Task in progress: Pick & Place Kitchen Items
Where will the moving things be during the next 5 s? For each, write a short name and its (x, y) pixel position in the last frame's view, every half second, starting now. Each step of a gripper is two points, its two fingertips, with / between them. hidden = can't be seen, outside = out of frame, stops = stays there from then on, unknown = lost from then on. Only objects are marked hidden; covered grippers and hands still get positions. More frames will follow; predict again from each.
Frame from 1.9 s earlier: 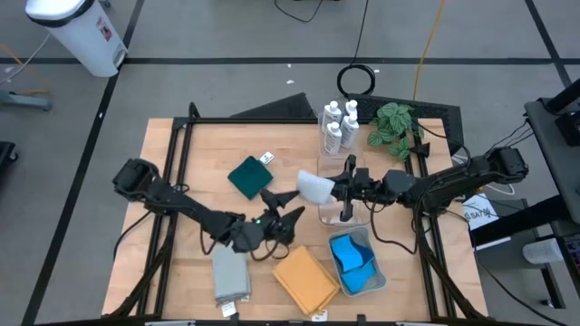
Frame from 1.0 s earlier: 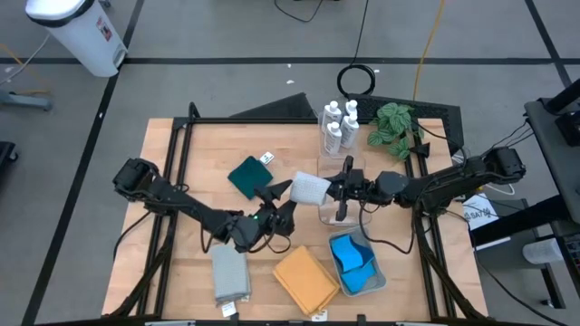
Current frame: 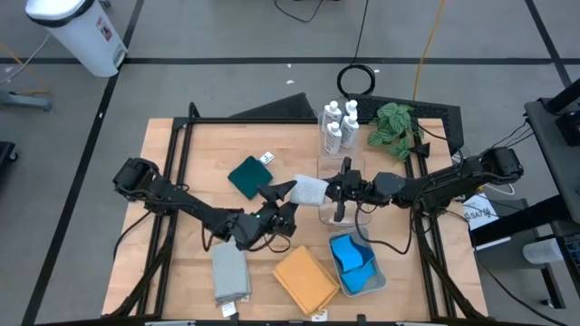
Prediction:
pale gray textured cloth: (309, 190) (308, 190) (303, 192) (299, 185) (296, 180) (300, 183) (299, 187) (303, 188) (326, 185) (343, 193) (350, 201)
robot's left gripper: (297, 180)/(303, 194) (298, 188)/(299, 192) (282, 177)/(282, 178) (270, 159)/(271, 160) (297, 174)/(297, 175) (299, 171)/(299, 172) (299, 174)/(299, 175) (299, 178)/(301, 184) (288, 176)/(293, 196) (285, 180)/(288, 201) (285, 180)/(288, 201)
robot's right gripper: (312, 182)/(312, 182) (312, 182)/(312, 182) (311, 188)/(311, 187) (311, 195)/(312, 185) (310, 188)/(313, 172) (302, 188)/(305, 170) (300, 181)/(303, 169) (305, 177)/(305, 177) (329, 170)/(329, 170) (348, 172)/(348, 172) (350, 189)/(350, 189)

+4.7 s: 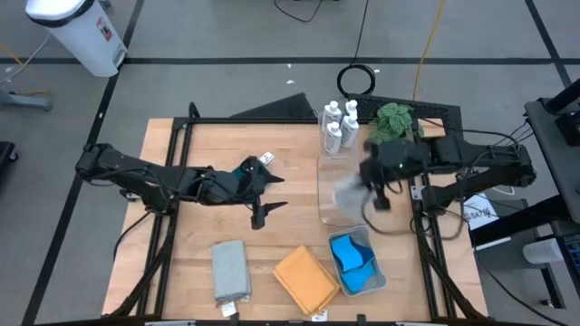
pale gray textured cloth: (350, 197) (350, 203) (350, 204) (340, 183) (339, 185) (341, 193) (343, 201) stops
robot's right gripper: (349, 183)/(349, 183) (351, 193)/(351, 193) (350, 195)/(350, 195) (336, 168)/(336, 168) (336, 182)/(336, 182) (343, 200)/(343, 200) (346, 214)/(343, 207) (340, 196)/(339, 189) (342, 194)/(342, 194) (341, 192)/(341, 192) (341, 181)/(341, 181)

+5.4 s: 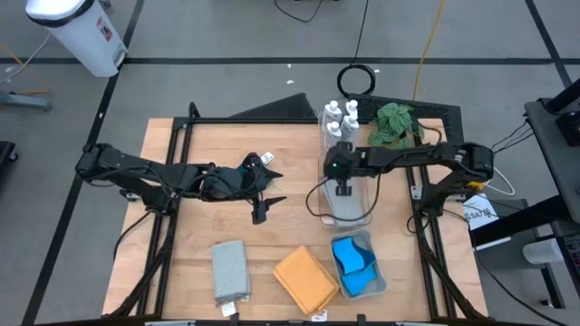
dark green cloth: (250, 177) (250, 177) (250, 177) (250, 177) (250, 177) (249, 174) (249, 172) (256, 173) (275, 181) stops
robot's left gripper: (284, 175)/(287, 196) (284, 175)/(287, 196) (269, 173)/(276, 190) (241, 182)/(243, 198) (238, 172)/(237, 187) (236, 175)/(235, 187) (237, 183)/(237, 184) (247, 182)/(247, 182) (258, 180)/(258, 180) stops
robot's right gripper: (336, 167)/(336, 167) (334, 177)/(334, 177) (336, 178)/(336, 178) (332, 189)/(332, 189) (332, 187)/(332, 187) (331, 187)/(331, 187) (331, 187)/(331, 187) (331, 187)/(331, 187) (329, 185)/(329, 184) (297, 187)/(299, 169) (267, 194)/(268, 175)

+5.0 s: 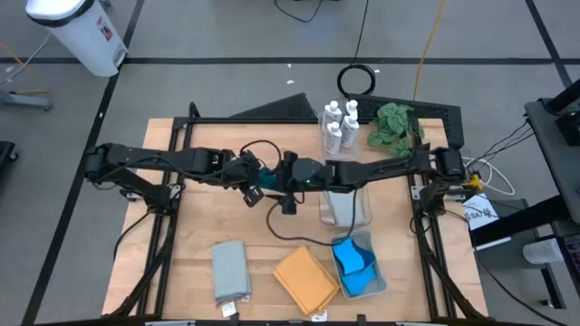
dark green cloth: (274, 180) (273, 180) (281, 185) (310, 183) (337, 172) (341, 177) (340, 180) (340, 186) (341, 191) stops
robot's left gripper: (255, 178)/(255, 178) (255, 180)/(255, 180) (257, 179)/(259, 182) (255, 185)/(257, 190) (257, 183)/(259, 187) (258, 182)/(261, 187) (258, 182)/(261, 187) (258, 184)/(260, 189) (237, 247)/(236, 253) (231, 251)/(231, 256) (239, 236)/(239, 240)
robot's right gripper: (267, 194)/(268, 175) (271, 187)/(271, 182) (281, 184)/(281, 184) (320, 178)/(320, 178) (348, 168)/(348, 168) (349, 178)/(349, 178) (349, 188)/(351, 178) (348, 196)/(349, 181) (348, 209)/(345, 194) stops

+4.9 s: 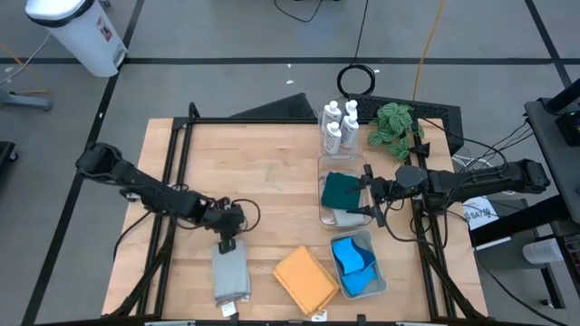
gray folded cloth with tag: (230, 271) (230, 271) (230, 271) (232, 269) (252, 238) (266, 208) (274, 205) (276, 206) (284, 205) (314, 211) (348, 218)
robot's left gripper: (240, 227)/(241, 232) (224, 240)/(227, 248) (216, 246)/(219, 262) (220, 246)/(221, 251) (235, 220)/(235, 221) (254, 194)/(254, 195) (257, 196)/(257, 197) (260, 198)/(260, 200) (265, 198)/(265, 203) stops
robot's right gripper: (347, 209)/(343, 193) (347, 210)/(343, 194) (347, 210)/(343, 194) (347, 210)/(343, 194) (339, 201)/(337, 185) (304, 201)/(302, 183) (275, 204)/(272, 187) (272, 203)/(271, 191) (280, 195)/(280, 195) (319, 190)/(319, 190) (351, 208)/(351, 208)

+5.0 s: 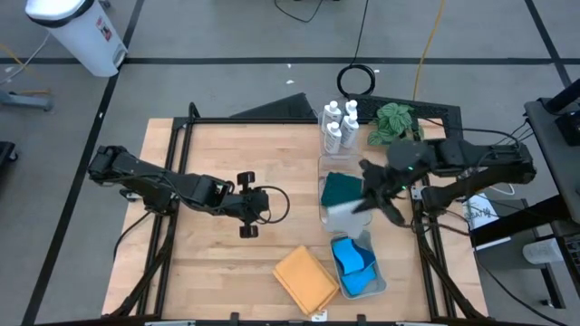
gray folded cloth with tag: (348, 218) (346, 210) (344, 201) (344, 195) stops
orange folded cloth: (306, 280) (306, 280) (306, 280) (306, 280) (306, 280) (306, 280) (307, 282) (303, 277) (293, 244) (286, 220) (286, 230)
robot's left gripper: (267, 201)/(267, 206) (267, 201)/(267, 206) (267, 201)/(267, 206) (267, 201)/(267, 206) (275, 209)/(276, 214) (284, 242)/(288, 255) (284, 261)/(287, 274) (284, 266)/(285, 269) (266, 231)/(266, 232) (267, 216)/(267, 217) (271, 232)/(271, 232)
robot's right gripper: (351, 208)/(351, 208) (348, 214)/(348, 214) (343, 186)/(343, 186) (343, 176)/(343, 176) (343, 174)/(346, 162) (339, 183)/(344, 160) (338, 188)/(342, 164) (335, 186)/(340, 162) (327, 199)/(328, 175) (295, 213)/(291, 188) (286, 227)/(276, 206)

